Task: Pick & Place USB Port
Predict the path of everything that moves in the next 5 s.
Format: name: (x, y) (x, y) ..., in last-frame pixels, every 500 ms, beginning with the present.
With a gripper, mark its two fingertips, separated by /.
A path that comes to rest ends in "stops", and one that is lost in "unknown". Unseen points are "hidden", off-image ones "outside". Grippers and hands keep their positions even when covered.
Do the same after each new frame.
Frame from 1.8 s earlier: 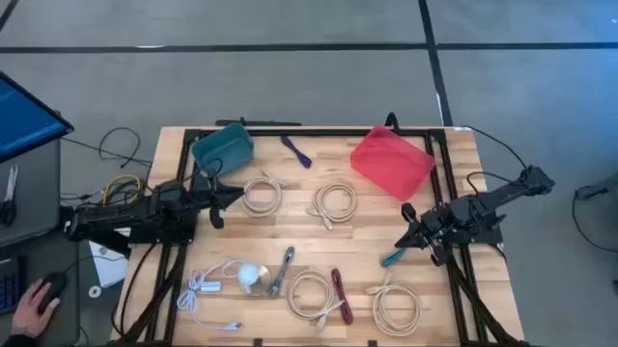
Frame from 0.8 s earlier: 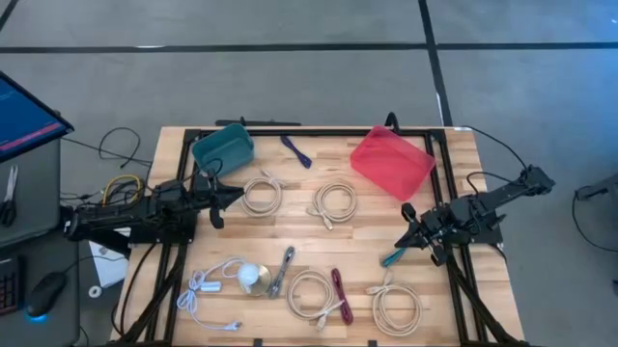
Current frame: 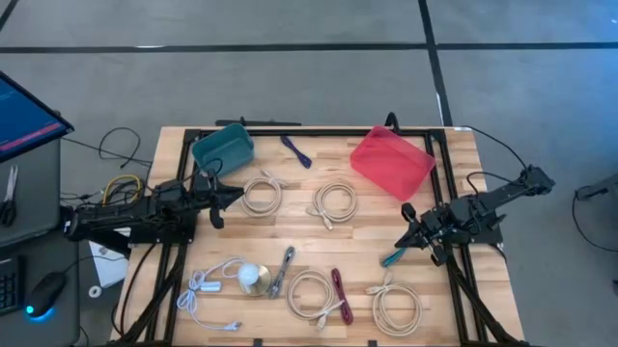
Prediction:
robot's left gripper: (244, 190)/(245, 193) (244, 190)/(245, 193) (244, 189)/(244, 191) (243, 186)/(243, 189) (236, 179)/(235, 181) (233, 177)/(233, 179) (233, 177)/(233, 179) (233, 177)/(232, 179) (230, 173)/(229, 174) (241, 167)/(241, 169) (253, 153)/(254, 156)
robot's right gripper: (394, 246)/(394, 246) (394, 246)/(394, 246) (394, 246)/(394, 245) (389, 225)/(389, 225) (397, 202)/(397, 202) (407, 195)/(407, 195) (407, 195)/(407, 195) (407, 195)/(407, 195) (407, 182)/(407, 182) (400, 179)/(400, 179) (388, 174)/(388, 174)

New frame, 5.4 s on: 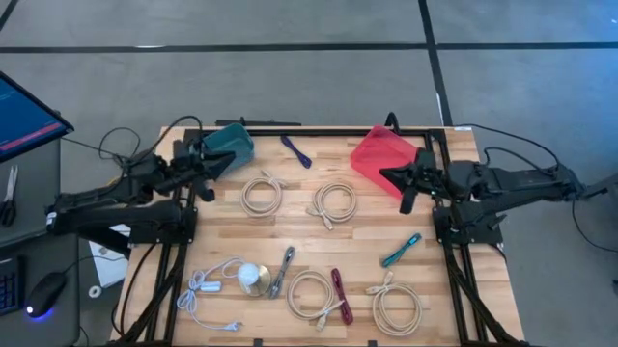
robot's left gripper: (234, 153)/(235, 155) (229, 151)/(229, 154) (230, 151)/(230, 154) (259, 146)/(260, 149) (259, 121)/(261, 124) (271, 107)/(271, 107) (281, 117)/(281, 117) (287, 128)/(287, 129) (298, 138)/(298, 138) (301, 140)/(298, 150) (306, 151)/(304, 160)
robot's right gripper: (379, 171)/(379, 171) (353, 162)/(353, 162) (337, 153)/(337, 153) (342, 150)/(342, 150) (356, 150)/(356, 150) (358, 152)/(358, 152) (360, 155)/(360, 155) (361, 156)/(361, 156) (363, 158)/(363, 158) stops

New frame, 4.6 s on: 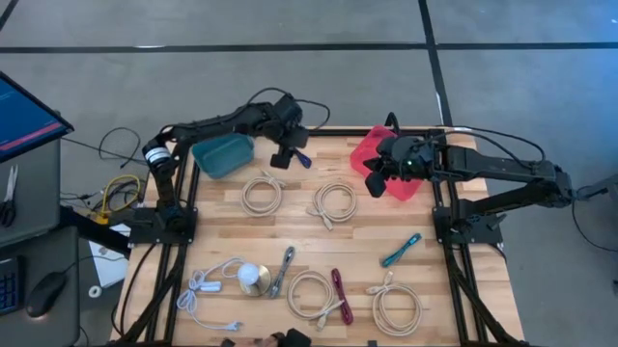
purple bundled USB cable: (296, 151) (296, 151) (296, 151) (296, 151) (297, 151) (301, 149) (284, 119) hidden (224, 156) (219, 157) (217, 159)
robot's left gripper: (302, 145)/(299, 155) (304, 151)/(302, 160) (305, 154)/(303, 163) (305, 158)/(304, 169) (306, 160)/(306, 166) (310, 157)/(310, 157) (292, 114)/(292, 115) (248, 111)/(248, 111) (245, 139)/(245, 139) (235, 140)/(235, 140) (232, 144)/(232, 144)
robot's right gripper: (364, 162)/(364, 162) (364, 162)/(364, 162) (364, 162)/(364, 162) (364, 162)/(364, 162) (364, 162)/(364, 162) (365, 162)/(365, 162) (374, 155)/(374, 155) (382, 150)/(382, 150) stops

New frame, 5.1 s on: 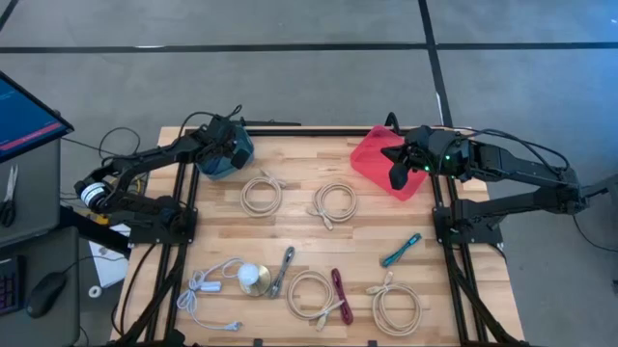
robot's left gripper: (232, 144)/(232, 144) (234, 134)/(238, 137) (248, 134)/(252, 139) (256, 145)/(257, 151) (266, 154)/(266, 159) stops
robot's right gripper: (382, 149)/(382, 149) (382, 150)/(382, 150) (382, 150)/(382, 150) (380, 148)/(380, 148) (377, 150)/(377, 150) (367, 145)/(367, 145) (357, 163)/(362, 160) (342, 186)/(353, 183) (349, 197)/(361, 194) (342, 203)/(353, 200) (345, 203)/(355, 200)

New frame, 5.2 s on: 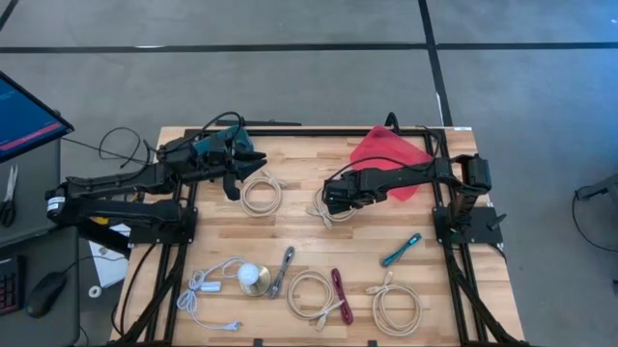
beige coiled cable: (333, 203) (333, 203) (333, 210) (332, 218) (322, 210) (330, 185) (350, 173) (370, 161) (385, 152) (386, 155) (385, 159)
robot's right gripper: (346, 202)/(356, 199) (346, 202)/(356, 200) (344, 211)/(353, 208) (348, 210)/(349, 210) (331, 198)/(331, 198) (348, 166)/(348, 166) (378, 135)/(378, 135) (397, 146)/(397, 146) (406, 143)/(407, 143) (405, 150)/(405, 149) (402, 154)/(402, 153)

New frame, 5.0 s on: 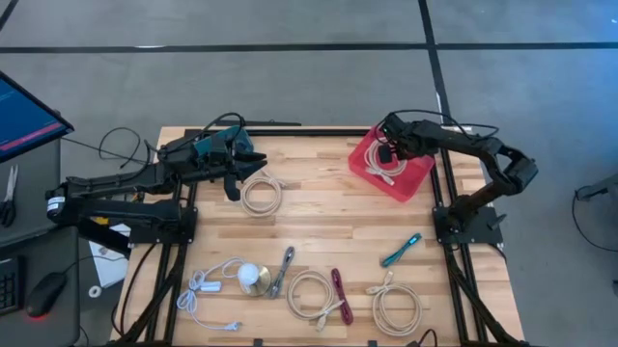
robot's right gripper: (402, 154)/(402, 153) (396, 155)/(399, 154) (388, 153)/(391, 153) (376, 137)/(377, 137) (369, 167)/(369, 166) (357, 191)/(356, 189) (361, 249)/(360, 248) (382, 283)/(383, 282) (393, 280)/(394, 278) (392, 266)/(394, 262) (395, 256)/(396, 247)

